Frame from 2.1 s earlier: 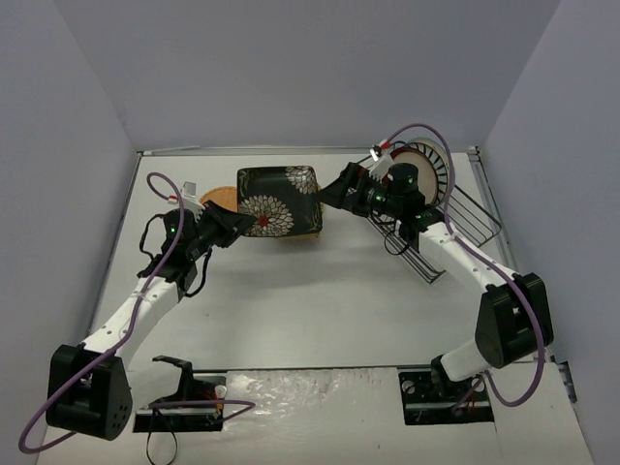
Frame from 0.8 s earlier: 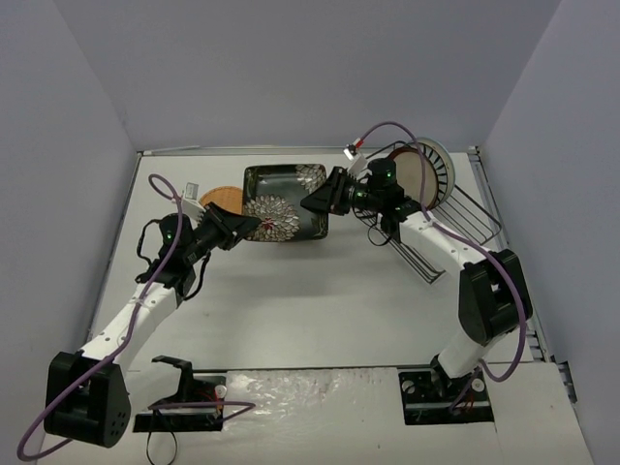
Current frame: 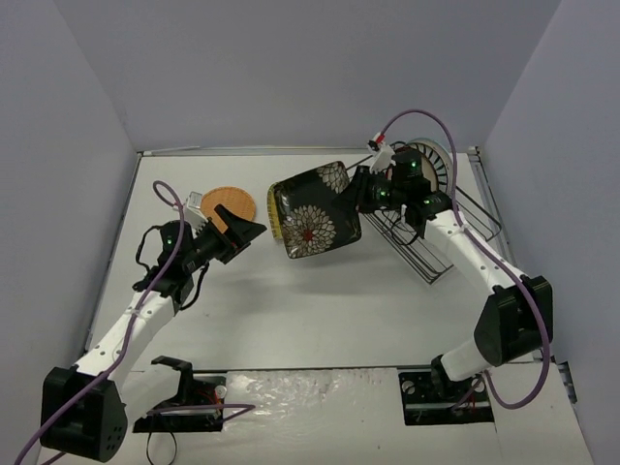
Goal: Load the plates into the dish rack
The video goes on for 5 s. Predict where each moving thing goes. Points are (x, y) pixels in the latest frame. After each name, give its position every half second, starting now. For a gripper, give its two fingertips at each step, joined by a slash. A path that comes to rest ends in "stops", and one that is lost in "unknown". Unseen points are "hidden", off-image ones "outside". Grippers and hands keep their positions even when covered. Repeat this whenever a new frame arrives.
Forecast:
black square floral plate: (316, 210) (373, 172) (407, 162) (410, 172) (406, 180) (404, 188) stops
robot's left gripper: (249, 240)/(264, 226) (190, 246)/(226, 240) (175, 270)/(213, 265) (175, 268)/(213, 263) (174, 267)/(213, 262) (176, 267)/(214, 263) (183, 267)/(220, 262) (214, 259)/(242, 242) (217, 245)/(234, 221) (217, 239)/(227, 217) (219, 235)/(221, 230)
robot's right gripper: (333, 201)/(336, 201) (398, 149)/(403, 147) (414, 151)/(419, 148) (415, 157)/(419, 154) (409, 170)/(413, 167) (401, 176)/(409, 170) (397, 175)/(425, 155) (418, 134)/(464, 127) (372, 199)/(400, 197) (371, 196)/(397, 191) (369, 200)/(394, 196)

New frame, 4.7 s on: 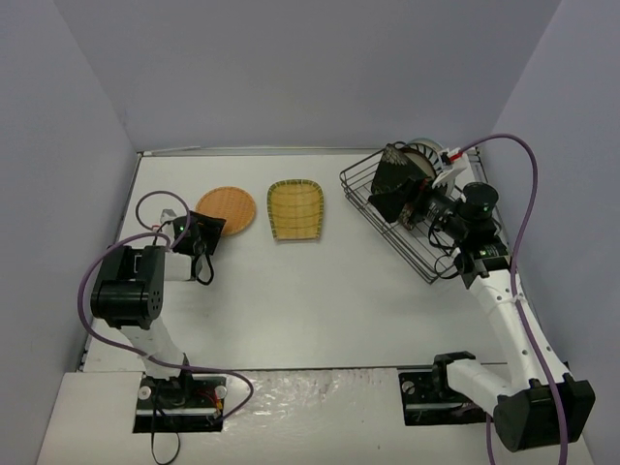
round orange woven plate: (225, 211) (224, 211) (213, 201) (231, 202) (248, 208) (269, 204) (357, 179) (397, 176) (401, 179) (395, 186) (393, 195)
robot's left gripper: (219, 234)/(224, 221) (213, 235)/(214, 233) (195, 225)/(195, 222) (215, 226)/(216, 224) (222, 227)/(223, 225) (225, 242)/(230, 231) (183, 252)/(213, 238) (168, 269)/(203, 258) stops
robot's right gripper: (371, 197)/(396, 192) (363, 205)/(388, 198) (312, 219)/(334, 212) (272, 211)/(294, 205) (267, 214)/(275, 212) (288, 206)/(290, 205) (380, 175)/(384, 174) (407, 167)/(410, 165) (406, 170)/(408, 168) (401, 175)/(403, 173) (392, 185)/(405, 176)

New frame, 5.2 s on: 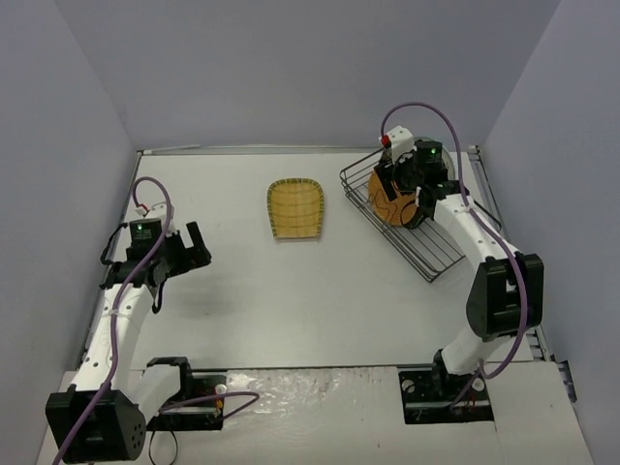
yellow bamboo tray with green rim: (295, 209) (295, 209) (295, 209) (299, 213) (295, 219) (288, 222) (285, 221) (291, 219) (335, 201) (380, 176) (389, 182)
robot's left gripper: (176, 267)/(210, 256) (224, 241)/(253, 229) (264, 222)/(285, 212) (280, 211)/(282, 210) (272, 228)/(274, 227) (261, 215)/(263, 214) (260, 226)/(262, 225) (261, 225)/(263, 223) (217, 239)/(244, 226) (176, 262)/(212, 253) (176, 264)/(212, 256)
robot's right gripper: (388, 185)/(412, 170) (389, 155)/(429, 142) (372, 196)/(403, 189) (370, 198)/(399, 190) (348, 205)/(374, 200) (320, 212)/(344, 211) (304, 215)/(322, 214) (311, 209)/(313, 209) (351, 197)/(354, 197) (409, 149)/(413, 148) (401, 159)/(404, 157)

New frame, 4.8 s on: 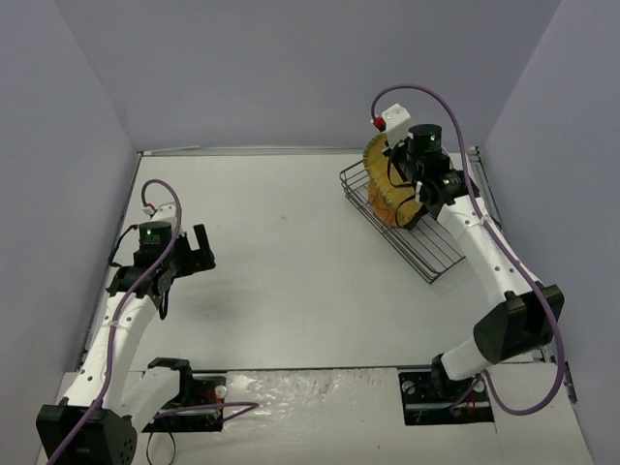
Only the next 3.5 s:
yellow bamboo tray with green rim: (390, 178) (388, 187) (386, 198) stops
robot's left gripper: (176, 264)/(212, 256) (176, 264)/(212, 256) (173, 264)/(210, 256) (171, 262)/(208, 254) (140, 223)/(183, 213) (94, 269)/(144, 253) (101, 296)/(149, 280) (111, 301)/(158, 286)
robot's right gripper: (405, 157)/(408, 155) (397, 163)/(399, 161) (391, 177)/(394, 175) (378, 182)/(400, 166) (427, 154)/(479, 148) (486, 215)/(543, 219) (496, 242)/(551, 250) (492, 248)/(546, 255)

